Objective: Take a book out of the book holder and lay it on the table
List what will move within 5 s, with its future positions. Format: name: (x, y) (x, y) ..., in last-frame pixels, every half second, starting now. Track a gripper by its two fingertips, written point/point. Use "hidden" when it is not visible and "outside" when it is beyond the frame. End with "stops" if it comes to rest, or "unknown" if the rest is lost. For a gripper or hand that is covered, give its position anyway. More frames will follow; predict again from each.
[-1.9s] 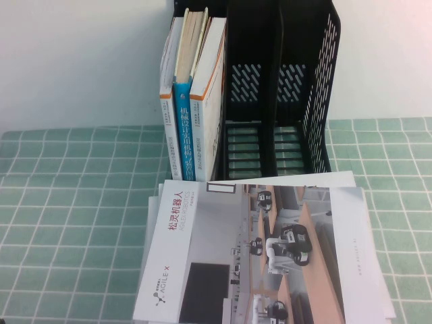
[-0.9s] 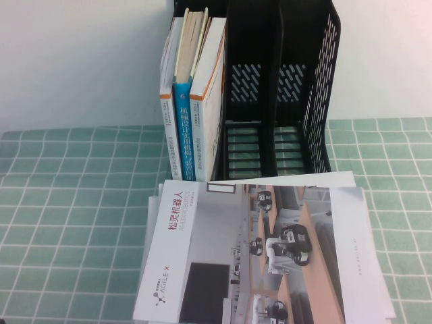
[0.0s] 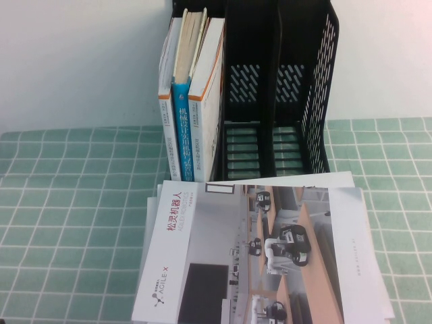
robot's left gripper: outside outside outside outside outside (28, 123)/(28, 123) (168, 193)/(168, 193) (176, 212)/(176, 212) (190, 202)/(190, 203) (223, 141)/(223, 141) (179, 130)/(179, 130)
robot's right gripper: outside outside outside outside outside outside outside outside outside outside (378, 246)/(378, 246)

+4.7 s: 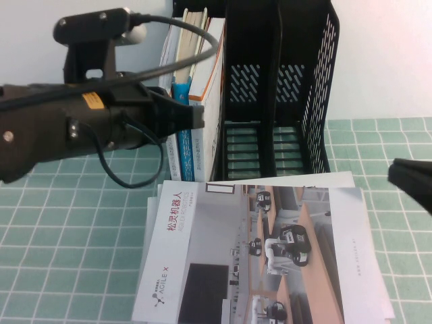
white and orange ROS book: (208, 103) (208, 103) (209, 103) (211, 103) (213, 103) (223, 103) (222, 102) (217, 63) (180, 43) (216, 69) (264, 129)
robot's left gripper: (187, 113)/(187, 113) (182, 141)/(182, 141) (193, 111)/(193, 111) (197, 95)/(197, 95) (199, 100)/(199, 100) (199, 102)/(199, 102) (199, 104)/(199, 104) (194, 48)/(194, 48) (88, 92)/(88, 92) (29, 225)/(29, 225) (29, 247)/(29, 247)
robot's right gripper: (392, 170)/(392, 170) outside (355, 167)/(355, 167) (257, 163)/(271, 152) (190, 148)/(218, 133) (207, 129)/(229, 123) (211, 125)/(223, 121) (233, 20)/(248, 12) outside outside (364, 38)/(376, 18)

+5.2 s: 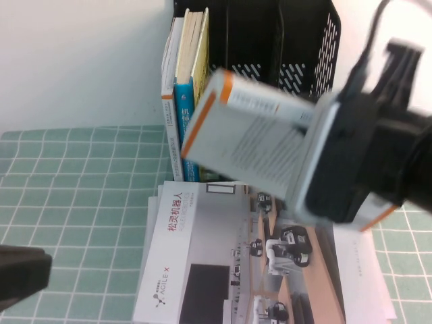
white and orange ROS book: (283, 153) (283, 220) (282, 173) (273, 196) (264, 236) (262, 257) (262, 266) (263, 262) (264, 258) stops
robot's left gripper: (45, 266)/(45, 266) (80, 296)/(80, 296) (87, 287)/(87, 287) (89, 291)/(89, 291) (89, 292)/(90, 292) (85, 311)/(85, 311) outside (63, 177)/(63, 178) outside (73, 215)/(73, 215) (118, 248)/(118, 248)
robot's right gripper: (297, 121)/(302, 105) (239, 206)/(239, 191) (237, 151)/(237, 136) (228, 194)/(228, 180) (225, 290)/(227, 274) outside/(214, 291) outside/(244, 291) outside outside outside outside

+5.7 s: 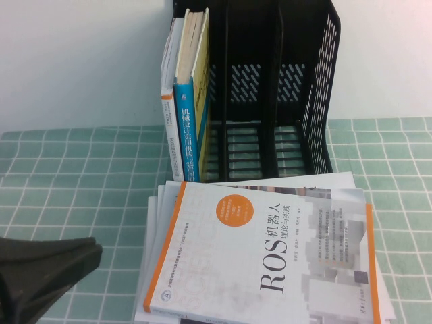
robot's left gripper: (98, 252)/(98, 252) outside outside (31, 295)/(31, 295) outside outside stops

